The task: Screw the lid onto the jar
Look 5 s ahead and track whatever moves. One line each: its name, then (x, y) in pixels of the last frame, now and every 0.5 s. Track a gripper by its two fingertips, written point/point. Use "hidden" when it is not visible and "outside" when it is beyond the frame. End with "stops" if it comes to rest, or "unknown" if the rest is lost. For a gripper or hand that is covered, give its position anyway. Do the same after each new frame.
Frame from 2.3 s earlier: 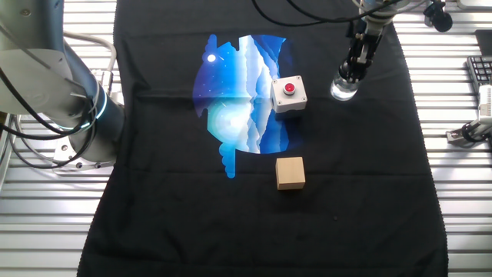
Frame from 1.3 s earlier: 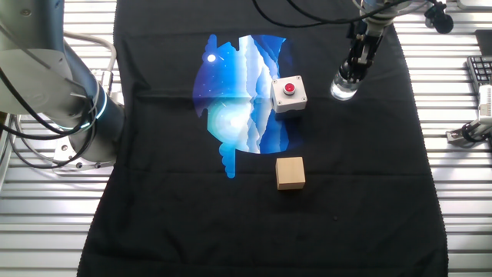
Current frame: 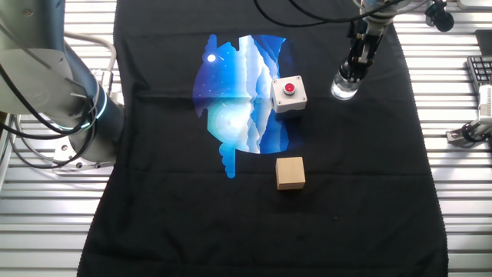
robot gripper: (351, 59)/(350, 81) (351, 59)/(350, 81) (351, 59)/(351, 81) (351, 59)/(351, 81) (351, 59)/(351, 81) (350, 59)/(352, 81) (349, 59)/(353, 81) (348, 59)/(354, 82) (346, 59)/(356, 81) (344, 57)/(361, 78) (343, 54)/(364, 75)

